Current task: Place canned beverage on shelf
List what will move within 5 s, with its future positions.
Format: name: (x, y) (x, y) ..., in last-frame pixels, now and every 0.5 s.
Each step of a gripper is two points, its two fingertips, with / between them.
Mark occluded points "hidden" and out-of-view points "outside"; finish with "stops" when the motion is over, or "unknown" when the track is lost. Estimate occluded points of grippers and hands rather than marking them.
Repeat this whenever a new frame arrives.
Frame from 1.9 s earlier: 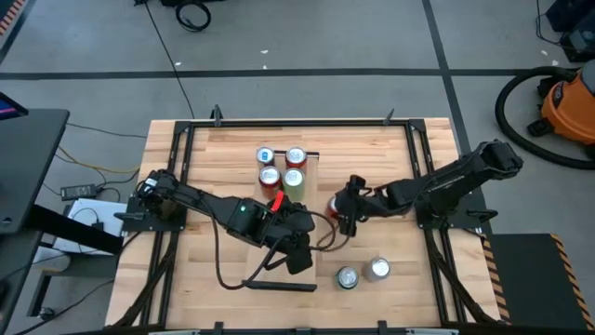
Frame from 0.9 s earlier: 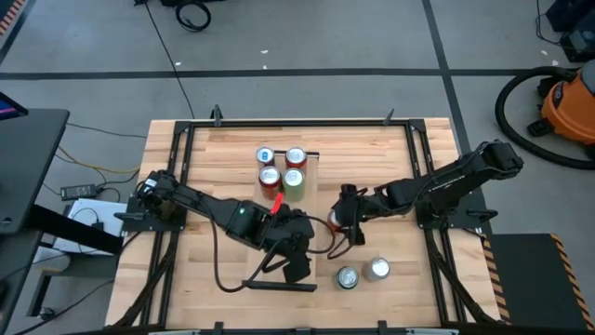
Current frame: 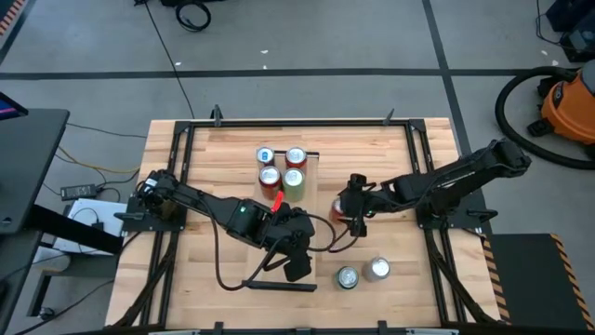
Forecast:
red soda can: (339, 210) (339, 211) (339, 208) (343, 206) (346, 213) (344, 214) (339, 214) (334, 220) (333, 221) (336, 237) (340, 254)
robot's left gripper: (301, 231)/(311, 258) (303, 222)/(309, 252) (299, 235)/(303, 265) (304, 231)/(312, 261) (305, 223)/(313, 252) (312, 229)/(319, 257) (319, 213)/(332, 239) (325, 210)/(339, 236) (327, 213)/(337, 233) (329, 227)/(332, 250) (336, 247)/(333, 271)
robot's right gripper: (338, 220)/(339, 196) (343, 221)/(341, 196) (340, 219)/(334, 196) (346, 215)/(345, 197) (349, 216)/(353, 198) (347, 221)/(350, 200) (343, 218)/(346, 195) (339, 229)/(341, 206) (338, 228)/(341, 205) (351, 247)/(339, 215) (370, 260)/(354, 237)

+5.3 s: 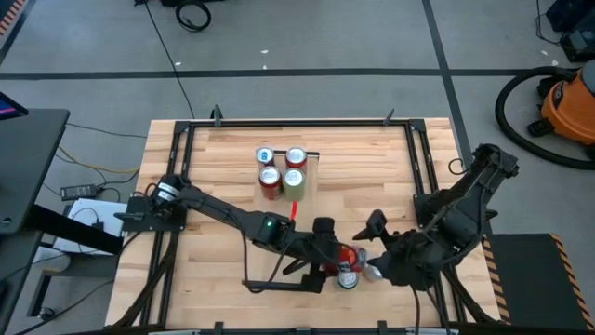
red soda can: (344, 261) (344, 266) (344, 265) (347, 265) (353, 268) (357, 271) (360, 273) (361, 268) (362, 266) (362, 252) (351, 241)
robot's left gripper: (342, 250)/(337, 274) (343, 254)/(337, 277) (342, 253)/(336, 276) (346, 250)/(340, 274) (353, 257)/(344, 281) (357, 257)/(348, 281) (362, 261)/(350, 285) (363, 257)/(351, 280) (362, 253)/(352, 277) (359, 232)/(353, 262) (338, 214)/(338, 244)
robot's right gripper: (368, 263)/(354, 239) (369, 267)/(353, 246) (375, 270)/(359, 249) (365, 274)/(350, 252) (367, 285)/(354, 259) (361, 285)/(350, 259) (363, 290)/(350, 262) (360, 285)/(350, 259) (359, 283)/(350, 257) (356, 270)/(350, 244) (359, 258)/(355, 231)

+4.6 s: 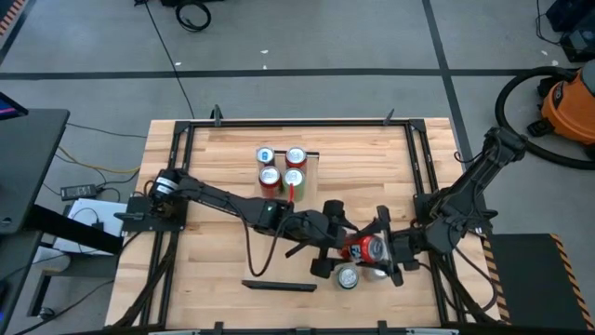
red soda can: (362, 248) (349, 239) (335, 230) (318, 226) (299, 222) stops
robot's left gripper: (357, 229)/(351, 259) (333, 218)/(333, 247) (307, 237)/(309, 267) (301, 234)/(305, 264) (284, 244)/(290, 273) (280, 244)/(287, 273) (278, 250)/(285, 280) (277, 250)/(283, 281) (273, 248)/(280, 278) (274, 244)/(283, 274) (276, 237)/(285, 265)
robot's right gripper: (357, 266)/(351, 240) (360, 256)/(356, 230) (331, 246)/(328, 221) (312, 232)/(309, 208) (290, 235)/(288, 211) (284, 232)/(283, 209) (285, 233)/(284, 211) (286, 234)/(284, 208) (285, 231)/(282, 202) (313, 231)/(309, 200) (328, 248)/(324, 221)

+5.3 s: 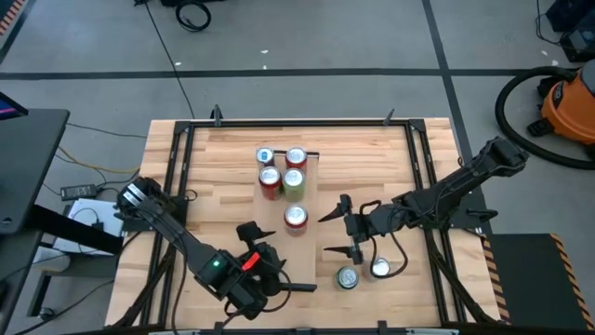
red soda can: (296, 221) (296, 221) (289, 220) (288, 220) (288, 220) (288, 220) (288, 220) (288, 220) (286, 220) (282, 220) (277, 220)
robot's left gripper: (276, 231)/(286, 259) (276, 223)/(283, 238) (273, 222)/(278, 233) (270, 225)/(274, 235) (271, 232)/(275, 243) (274, 226)/(279, 240) (277, 230)/(283, 244) (275, 232)/(282, 246) (277, 232)/(284, 246) (269, 233)/(276, 245) (264, 235)/(271, 247)
robot's right gripper: (324, 250)/(319, 223) (317, 247)/(312, 220) (304, 245)/(302, 218) (293, 235)/(294, 209) (292, 236)/(294, 210) (306, 246)/(303, 222) (304, 240)/(302, 223) (305, 239)/(303, 222) (300, 240)/(298, 223) (293, 240)/(293, 223) (299, 245)/(297, 228)

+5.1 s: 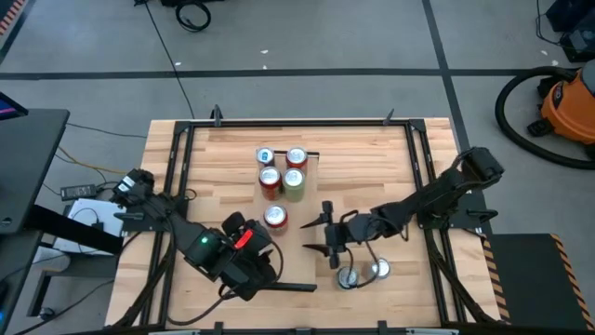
robot's left gripper: (265, 237)/(272, 249) (272, 245)/(278, 259) (251, 252)/(261, 264) (251, 239)/(268, 255) (273, 229)/(286, 243) (254, 226)/(265, 241) (259, 208)/(269, 224) (258, 203)/(263, 222) (249, 224)/(257, 242) (246, 221)/(254, 236) (257, 216)/(264, 232)
robot's right gripper: (302, 245)/(300, 228) (331, 236)/(330, 219) (333, 234)/(332, 217) (332, 230)/(331, 213) (331, 228)/(331, 211) (324, 238)/(322, 221) (323, 234)/(321, 216) (314, 235)/(311, 217) (309, 248)/(303, 230) (294, 235)/(291, 218) (292, 236)/(288, 219)

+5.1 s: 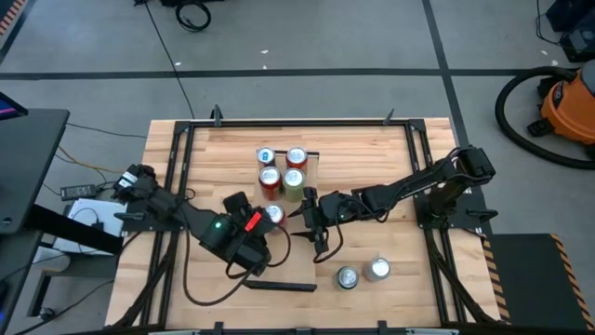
red soda can: (274, 219) (275, 216) (276, 217) (276, 217) (275, 216) (274, 212) (274, 207) stops
robot's left gripper: (258, 213)/(265, 228) (257, 204)/(264, 220) (253, 211)/(259, 227) (252, 212)/(258, 228) (255, 207)/(262, 223) (256, 197)/(264, 213) (253, 207)/(260, 223) (255, 203)/(263, 219) (254, 205)/(262, 221) (257, 228)/(263, 245) (246, 213)/(252, 230)
robot's right gripper: (291, 234)/(288, 217) (293, 240)/(289, 223) (294, 241)/(291, 224) (292, 255)/(287, 237) (287, 247)/(284, 229) (285, 239)/(281, 221) (294, 242)/(289, 224) (288, 235)/(285, 219) (290, 236)/(287, 219) (309, 248)/(304, 231) (333, 239)/(329, 222)

